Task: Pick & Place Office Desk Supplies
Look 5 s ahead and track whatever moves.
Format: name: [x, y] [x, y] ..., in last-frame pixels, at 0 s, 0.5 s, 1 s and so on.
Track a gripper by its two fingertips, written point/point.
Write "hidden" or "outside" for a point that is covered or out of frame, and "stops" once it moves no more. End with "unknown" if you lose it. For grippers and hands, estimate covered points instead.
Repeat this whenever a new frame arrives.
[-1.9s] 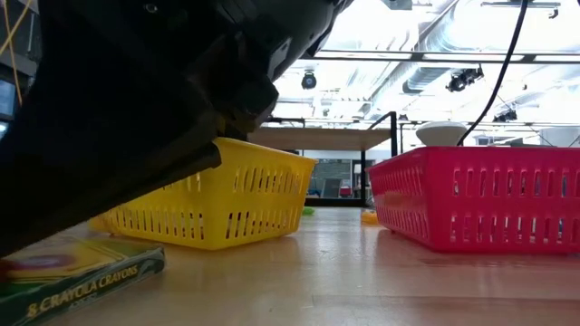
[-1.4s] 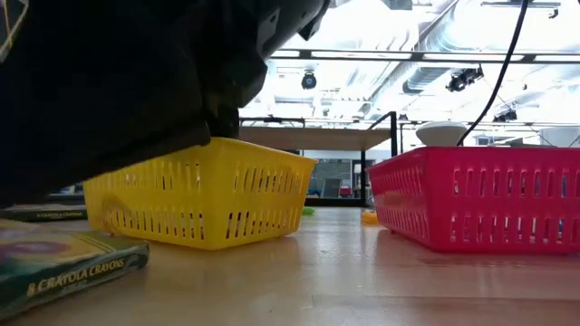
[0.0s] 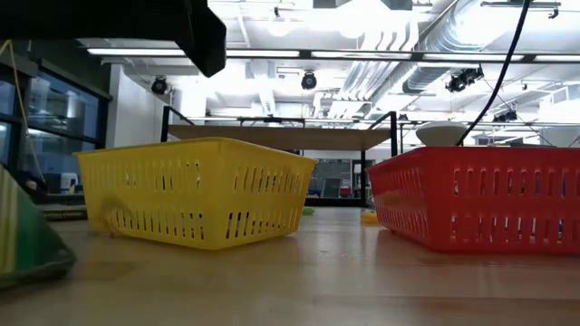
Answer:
yellow and green Crayola crayon box: [0, 226] [0, 213] [0, 192] [0, 181] hidden hidden hidden hidden hidden hidden hidden
robot's right gripper: outside outside/[7, 58] [2, 44]/[33, 78] [0, 19]/[23, 57] [7, 27]/[28, 61] [4, 25]/[26, 60] outside outside outside outside outside

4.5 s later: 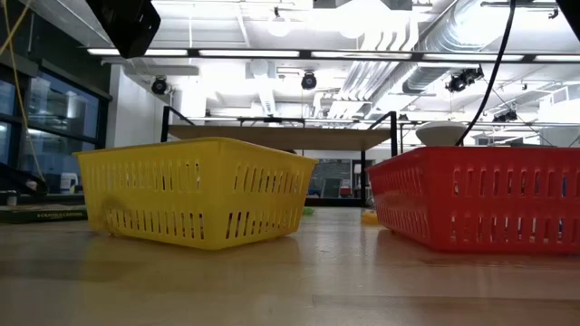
yellow and green Crayola crayon box: hidden hidden hidden hidden hidden hidden [113, 14] [264, 5] [379, 22] [415, 87] [438, 125]
robot's right gripper: outside outside outside outside outside outside outside outside outside [438, 60]/[438, 63] [466, 102]/[466, 105]

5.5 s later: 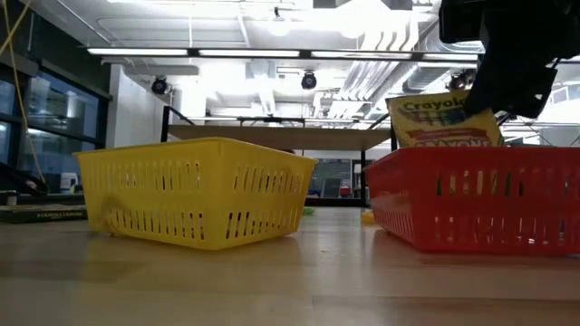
yellow and green Crayola crayon box: [448, 143] [448, 159] [446, 169] [446, 175] [455, 185] [467, 193] [480, 228] stops
robot's left gripper: outside outside outside outside outside outside outside outside outside [77, 64]/[51, 66] [32, 91]/[6, 90]
robot's right gripper: [471, 115]/[471, 118] [472, 130]/[472, 134] [475, 129]/[476, 144] [474, 127]/[475, 148] [495, 130]/[497, 158] [512, 99]/[518, 136] [479, 46]/[484, 86] [428, 45]/[428, 81] [360, 37]/[361, 63] [351, 46]/[354, 70] [345, 39]/[346, 64]

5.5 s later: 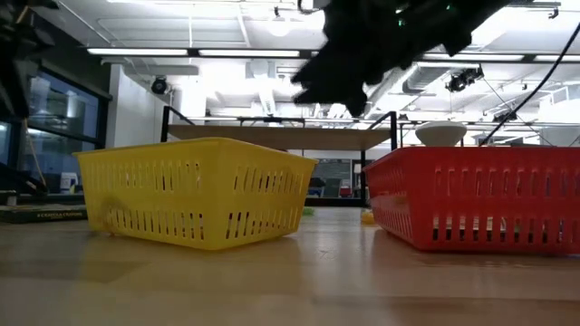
yellow and green Crayola crayon box: [47, 214] [47, 214] [47, 214] [47, 214] [47, 214] [47, 214] [50, 214] [72, 213] [97, 211] [103, 211] [103, 211]
robot's left gripper: [28, 111]/[11, 112] outside [2, 158]/outside outside [19, 194]/[1, 198] [22, 197]/[3, 201] [18, 214]/outside [71, 209]/[56, 212] [119, 200]/[112, 201] [122, 199]/[116, 200] [124, 186]/[119, 185]
robot's right gripper: [290, 81]/[293, 99] [228, 76]/[232, 93] [233, 95]/[237, 109] [232, 94]/[236, 108] [232, 93]/[236, 108] [232, 87]/[235, 105] [230, 69]/[231, 92] stops

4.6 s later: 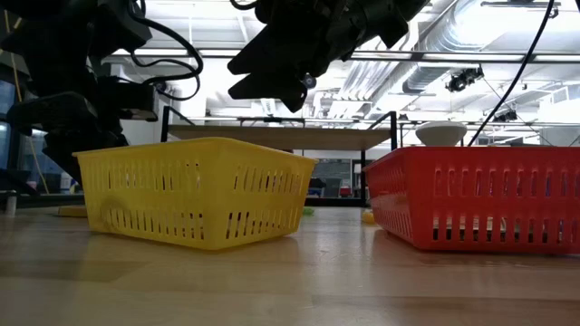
robot's left gripper: [122, 199]/[116, 200] [127, 171]/[122, 168] [96, 154]/[97, 150] [84, 165]/[87, 162] [92, 165]/[95, 161] [86, 186]/[90, 182] [89, 192]/[93, 188] [95, 200]/[100, 196] [98, 200]/[102, 196] [109, 211]/[112, 207] [129, 218]/[132, 215]
robot's right gripper: [230, 68]/[231, 90] [230, 68]/[230, 90] [228, 73]/[230, 93] [228, 74]/[230, 94] [226, 91]/[228, 108] [213, 110]/[217, 126] [212, 124]/[217, 137] [209, 145]/[215, 161] [210, 142]/[220, 165] [228, 172]/[239, 188] [235, 184]/[247, 198]

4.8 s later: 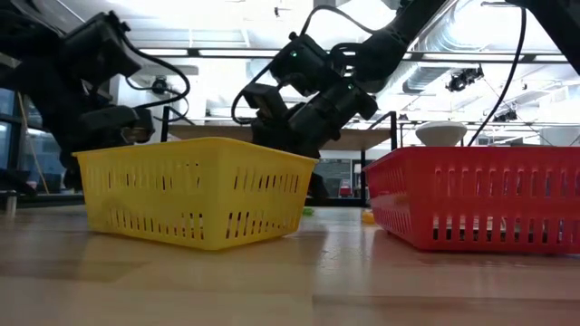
robot's left gripper: [124, 219]/[127, 216] [137, 214]/[141, 211] [159, 215]/[163, 211] [177, 216]/[180, 211] [182, 212]/[185, 207] [186, 208]/[189, 203] [186, 208]/[189, 202] [186, 207]/[189, 202] [186, 207]/[188, 202] [186, 194]/[187, 188] [183, 157]/[183, 150]
robot's right gripper: [234, 181]/[246, 196] [236, 185]/[248, 199] [243, 193]/[256, 206] [250, 199]/[263, 211] [252, 201]/[266, 212] [243, 193]/[256, 206] [229, 177]/[241, 192] [223, 167]/[234, 184] [226, 172]/[230, 178] [226, 168]/[230, 174] [242, 139]/[244, 142]

